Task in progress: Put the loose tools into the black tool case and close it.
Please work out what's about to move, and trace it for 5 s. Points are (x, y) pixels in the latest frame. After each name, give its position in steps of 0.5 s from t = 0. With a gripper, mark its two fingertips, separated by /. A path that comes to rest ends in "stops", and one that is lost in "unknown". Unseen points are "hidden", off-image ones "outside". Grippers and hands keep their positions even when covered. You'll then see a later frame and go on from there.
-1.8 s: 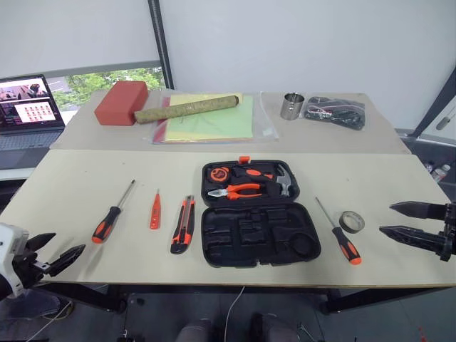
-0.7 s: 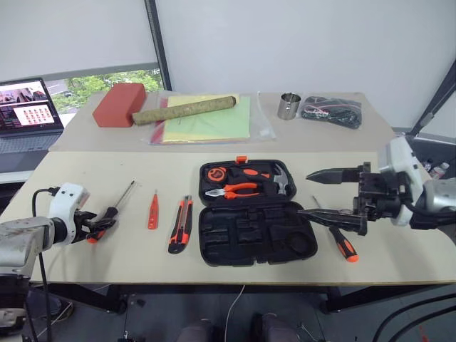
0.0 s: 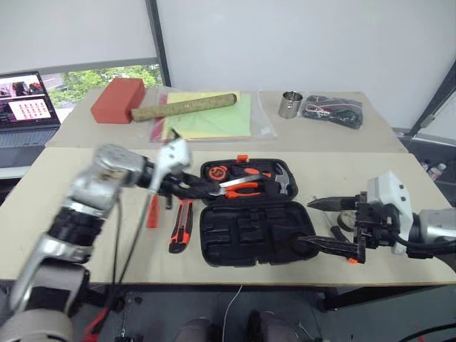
black and orange screwdriver: (222, 185) (237, 200) (243, 210) stops
black and orange screwdriver: (341, 235) (341, 235) (341, 235) (341, 235) (341, 235) (341, 235) (341, 235) (337, 233) (303, 205) (284, 204) (269, 213)
left gripper: (216, 185)/(218, 191) (233, 199)/(229, 205) (242, 209)/(237, 215) (245, 206)/(242, 212) (243, 197)/(243, 206) (239, 187)/(240, 203) (238, 180)/(239, 206) (237, 186)/(234, 219) (218, 202)/(210, 237) (212, 204)/(205, 238) (211, 201)/(206, 234)
right gripper: (307, 204)/(297, 238) (315, 207)/(302, 238) (318, 207)/(304, 237) (319, 206)/(304, 235) (332, 212)/(313, 237) (353, 223)/(328, 240) (368, 236)/(338, 244) (353, 245)/(336, 247) (323, 213)/(314, 222) (305, 205)/(299, 218) (289, 204)/(288, 222)

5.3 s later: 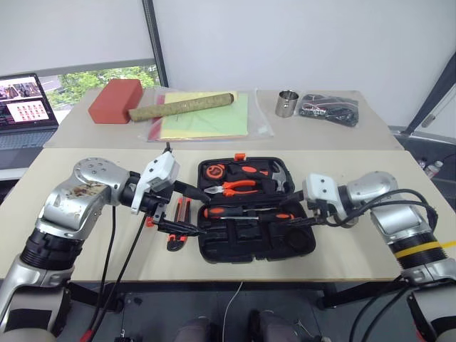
orange voltage tester pen: (155, 211) (155, 211) (155, 211) (155, 211) (155, 211) (155, 211) (180, 213) (211, 220) (236, 226) stops
left gripper: (211, 199)/(207, 232) (211, 199)/(207, 232) (205, 199)/(203, 230) (163, 202)/(177, 224) (118, 214)/(142, 221) (157, 206)/(171, 207) (182, 211)/(188, 213) (211, 218)/(213, 222) (234, 223)/(232, 229) (233, 220)/(231, 229) (231, 205)/(229, 223)
right gripper: (280, 204)/(281, 224) (267, 205)/(268, 221) (258, 207)/(258, 213) (255, 181)/(252, 196) (259, 187)/(254, 220) (260, 187)/(253, 220) (268, 196)/(260, 230) (277, 208)/(268, 243) (284, 217)/(275, 252) (285, 216)/(274, 248) (286, 215)/(275, 247)

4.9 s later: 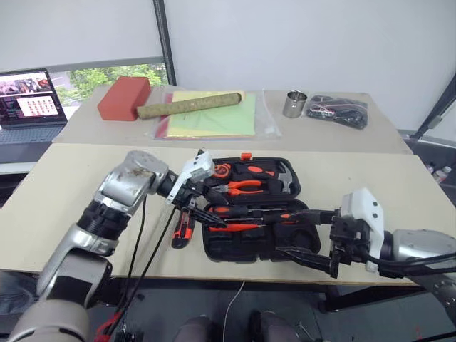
orange and black utility knife: (183, 224) (183, 224) (183, 224) (183, 224) (183, 224) (181, 218) (179, 211) (204, 216) (250, 241) (250, 244) (249, 247)
left gripper: (228, 203)/(227, 225) (242, 211)/(241, 215) (234, 228)/(233, 232) (228, 209)/(227, 213) (142, 214)/(162, 229) (156, 214)/(172, 224) (170, 214)/(182, 218) (194, 216)/(198, 225) (235, 231)/(232, 250) (243, 225)/(239, 248) (247, 224)/(243, 245)
right gripper: (286, 217)/(275, 249) (286, 207)/(274, 239) (286, 209)/(274, 240) (285, 209)/(272, 242) (271, 207)/(265, 240) (272, 208)/(265, 243) (273, 210)/(266, 245) (281, 221)/(272, 257) (290, 229)/(279, 264) (295, 227)/(281, 261) (298, 224)/(283, 257)

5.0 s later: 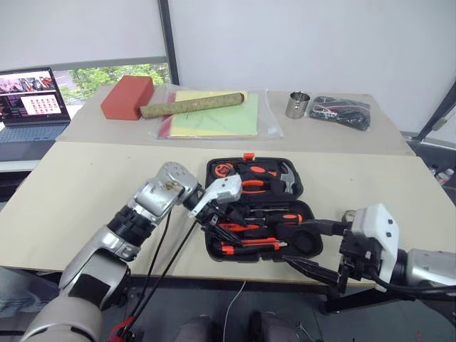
black and orange screwdriver: (265, 219) (265, 219) (265, 219) (265, 219) (265, 219) (265, 219) (265, 219) (265, 219) (265, 219) (264, 222) (262, 228)
orange voltage tester pen: (234, 227) (234, 227) (234, 227) (234, 227) (234, 227) (234, 227) (234, 227) (234, 227) (234, 228) (232, 230) (228, 236)
orange and black utility knife: (249, 247) (249, 247) (249, 247) (249, 247) (249, 247) (249, 247) (249, 247) (249, 247) (248, 247) (244, 249) (240, 256)
roll of black tape: (351, 222) (351, 222) (351, 222) (350, 221) (348, 220) (321, 200) (304, 239) (306, 241) (303, 243) (300, 245) (298, 254)
left gripper: (247, 224)/(243, 245) (241, 243)/(239, 248) (246, 228)/(243, 237) (238, 204)/(235, 224) (229, 181)/(227, 211) (229, 181)/(227, 212) (230, 185)/(228, 217) (230, 186)/(228, 217) (186, 216)/(188, 226) (199, 219)/(198, 222) (198, 205)/(197, 208)
right gripper: (298, 224)/(283, 257) (296, 227)/(281, 259) (318, 233)/(299, 261) (329, 225)/(315, 243) (341, 217)/(331, 224) (317, 202)/(313, 207) (302, 244)/(298, 248) (298, 229)/(292, 247) (328, 212)/(327, 214) (314, 216)/(312, 219) (329, 196)/(316, 201)

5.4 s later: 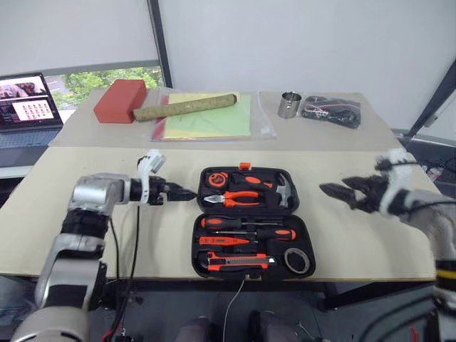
black and orange screwdriver: (237, 223) (237, 223) (230, 226) (229, 227) (235, 219) (241, 193) (234, 194) hidden hidden hidden hidden
black and orange screwdriver: (260, 234) (260, 234) (255, 239) (254, 241) (260, 229) (264, 200) (255, 204) hidden hidden hidden hidden
orange voltage tester pen: (225, 242) (225, 242) (218, 243) (216, 244) (224, 233) (232, 208) (222, 207) hidden hidden hidden hidden
orange and black utility knife: (237, 261) (237, 261) (227, 265) (224, 266) (235, 253) (243, 225) (229, 224) hidden hidden hidden hidden
roll of black tape: (296, 261) (296, 261) (288, 271) (286, 273) (295, 255) (298, 222) (282, 228) hidden hidden hidden hidden
black tool case: (251, 226) (251, 226) (245, 230) (244, 231) (251, 216) (257, 180) (248, 189) (242, 197) (236, 206) (250, 208) (252, 209)
left gripper: (197, 194)/(196, 197) (205, 189)/(219, 192) (204, 187)/(218, 192) (204, 186)/(218, 192) (206, 179)/(216, 179) (206, 155)/(210, 150) (198, 161)/(197, 158) (186, 163)/(189, 167) (175, 165)/(182, 175) (201, 196)/(200, 200) (220, 187)/(219, 190)
right gripper: (341, 180)/(319, 186) (303, 190)/(296, 193) (299, 179)/(291, 182) (294, 191)/(286, 192) (299, 179)/(292, 179) (306, 149)/(297, 152) (306, 172)/(302, 176) (292, 210)/(288, 216) (279, 249)/(274, 256) (291, 225)/(289, 227) (300, 222)/(288, 233)

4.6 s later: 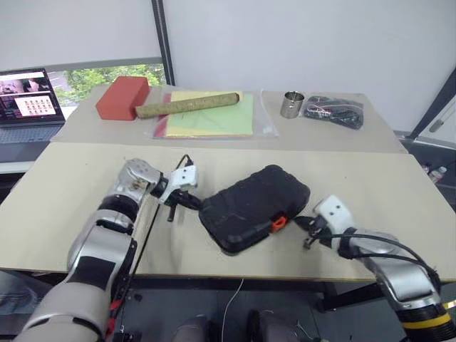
left gripper: (204, 204)/(202, 208) (224, 182)/(223, 185) (250, 202)/(249, 205) (251, 197)/(250, 204) (252, 192)/(251, 202) (253, 198)/(252, 201) (254, 202)/(252, 204) (256, 203)/(254, 206) stops
right gripper: (296, 218)/(294, 220) (301, 223)/(287, 237) (284, 213)/(264, 230) (285, 219)/(269, 233) (285, 226)/(273, 236) (287, 232)/(276, 242) (288, 237)/(277, 248) (286, 236)/(280, 242) (281, 238)/(280, 240) (279, 233)/(278, 236) (278, 228)/(276, 231)

